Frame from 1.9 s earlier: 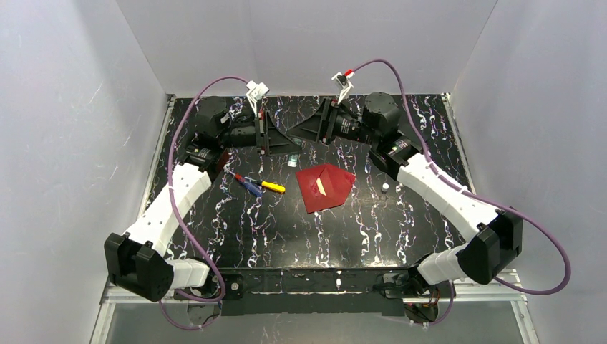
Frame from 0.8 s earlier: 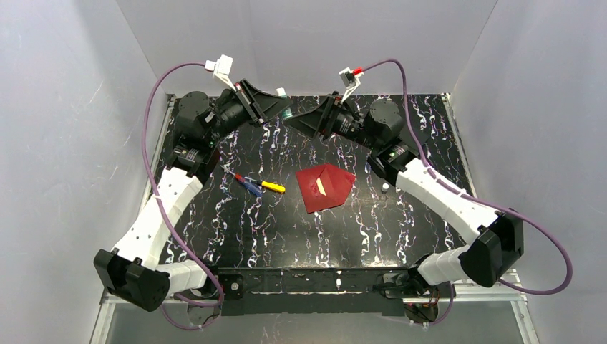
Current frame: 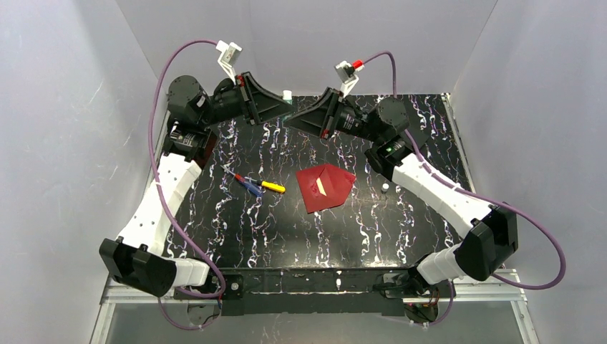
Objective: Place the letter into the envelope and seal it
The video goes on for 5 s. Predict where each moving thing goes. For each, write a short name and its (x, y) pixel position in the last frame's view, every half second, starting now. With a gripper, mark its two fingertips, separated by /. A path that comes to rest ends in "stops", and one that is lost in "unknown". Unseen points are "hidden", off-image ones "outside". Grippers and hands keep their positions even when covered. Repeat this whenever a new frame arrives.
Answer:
green and white glue stick: (287, 105) (286, 108) (277, 103) (275, 103) (274, 103) (279, 113) (281, 121) (279, 113) (281, 116) (282, 119) (278, 124)
robot's left gripper: (295, 105)/(296, 106) (294, 103)/(295, 105) (280, 96)/(282, 95) (279, 98)/(281, 97) (279, 101)/(280, 99) (285, 111)/(286, 111) (287, 120)/(286, 123) (282, 110)/(283, 110) (283, 113)/(284, 113) (287, 119)/(288, 119) (285, 125)/(286, 127)
robot's right gripper: (283, 122)/(283, 121) (280, 129)/(281, 121) (276, 130)/(286, 127) (270, 123)/(280, 119) (272, 121)/(274, 120) (280, 131)/(281, 130) (288, 141)/(285, 140) (277, 138)/(286, 128) (283, 134)/(287, 131) (283, 132)/(287, 128) (277, 143)/(278, 140)

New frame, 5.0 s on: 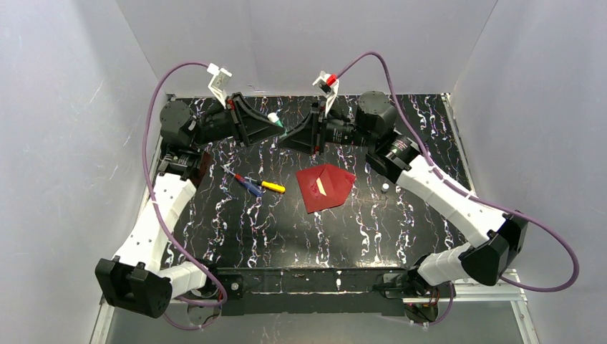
green and white glue stick: (278, 124) (276, 125) (275, 116) (273, 115) (272, 115) (271, 116) (272, 126) (271, 128) (269, 115) stops
robot's left gripper: (285, 125)/(285, 127) (281, 136)/(280, 141) (280, 110)/(280, 112) (276, 108)/(276, 109) (276, 110)/(277, 111) (278, 114)/(279, 115) (277, 133)/(277, 137) (278, 115)/(278, 116) (272, 108)/(270, 104) stops
robot's right gripper: (276, 144)/(278, 141) (273, 160)/(272, 157) (273, 145)/(277, 132) (275, 136)/(281, 128) (274, 132)/(279, 125) (274, 131)/(275, 130) (271, 155)/(270, 152) (277, 152)/(284, 133) (277, 133)/(290, 114) (270, 115)/(279, 103) (265, 114)/(272, 104)

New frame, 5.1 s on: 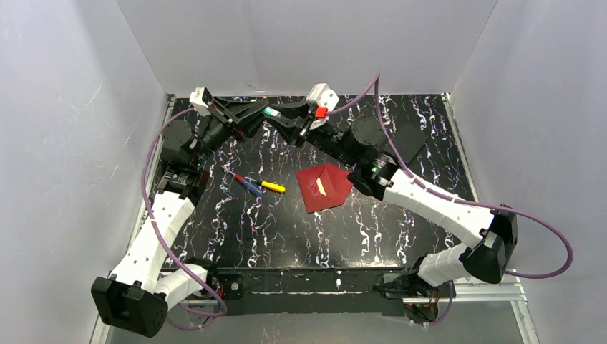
green and white glue stick: (268, 111) (269, 109) (271, 109) (275, 117) (277, 118) (280, 118) (279, 116) (277, 112) (278, 110) (279, 107) hidden
robot's left gripper: (270, 105)/(267, 101) (268, 103)/(266, 99) (270, 111)/(260, 92) (278, 106)/(274, 98) (278, 110)/(276, 104) (277, 108)/(276, 104) (276, 107)/(274, 103) (275, 105)/(272, 100) (275, 105)/(272, 101) (278, 114)/(267, 94) (272, 164)/(279, 151)
robot's right gripper: (264, 115)/(270, 106) (264, 112)/(268, 107) (272, 115)/(276, 109) (276, 123)/(279, 117) (278, 122)/(282, 116) (276, 129)/(286, 114) (267, 124)/(276, 108) (266, 120)/(273, 107) (264, 114)/(269, 105) (268, 108)/(272, 103) (311, 146)/(316, 144)

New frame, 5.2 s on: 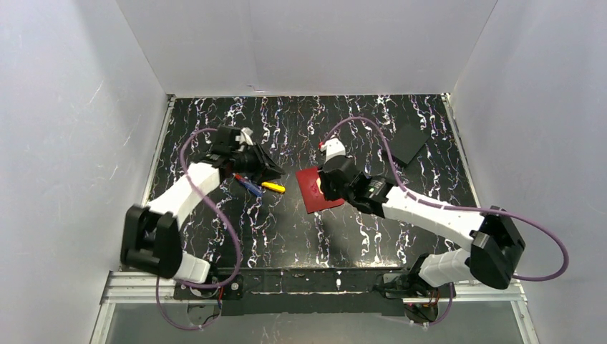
robot's left gripper: (282, 175)/(284, 172) (299, 177)/(300, 176) (306, 177)/(306, 176) stops
robot's right gripper: (321, 187)/(325, 185) (310, 187)/(314, 185) (313, 186)/(317, 184) (313, 186)/(317, 185) (310, 183)/(315, 182) (313, 197)/(317, 195) (308, 183)/(312, 181) (313, 194)/(317, 193) (309, 186)/(313, 184) (312, 195)/(316, 193) (313, 184)/(317, 183)

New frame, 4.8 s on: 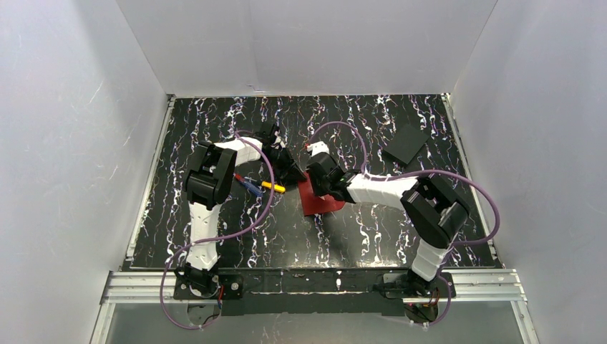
green and white glue stick: hidden hidden (376, 202) (381, 200) (383, 194) (384, 187) (384, 180) (384, 180) (384, 180) hidden hidden
robot's left gripper: (305, 180)/(305, 180) (303, 181)/(305, 180) (292, 182)/(302, 175) (289, 190)/(300, 183) (291, 190)/(297, 186) (299, 189)/(300, 189) (295, 195)/(295, 195) (295, 195)/(295, 195) (296, 195)/(296, 195) stops
robot's right gripper: (314, 187)/(318, 186) (343, 153)/(347, 153) (368, 196)/(371, 199) (379, 197)/(380, 202) (385, 187)/(387, 194) (365, 164)/(365, 165) (353, 172)/(353, 172) (344, 176)/(344, 176) (328, 183)/(328, 183) (317, 190)/(317, 190) (314, 193)/(314, 193)

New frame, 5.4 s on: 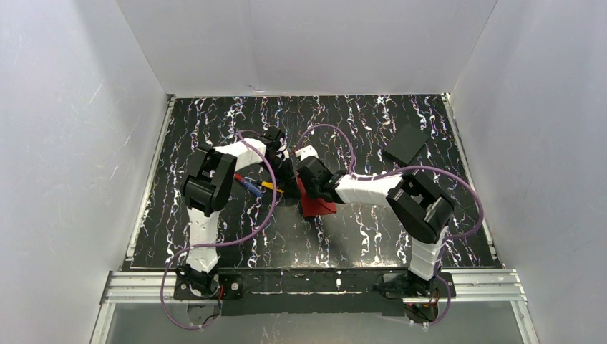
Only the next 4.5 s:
robot's left gripper: (301, 196)/(301, 195) (301, 197)/(302, 197) (302, 198)/(302, 197) (302, 197)/(302, 197) (302, 197)/(302, 197) (300, 198)/(301, 197) (299, 196)/(299, 196) (295, 179)/(295, 179) stops
robot's right gripper: (309, 193)/(313, 191) (305, 191)/(310, 189) (312, 179)/(315, 178) (319, 193)/(319, 193) (313, 192)/(313, 192) (305, 191)/(307, 190) (306, 192)/(306, 192) (310, 184)/(311, 184) (309, 188)/(309, 188) (310, 192)/(311, 191)

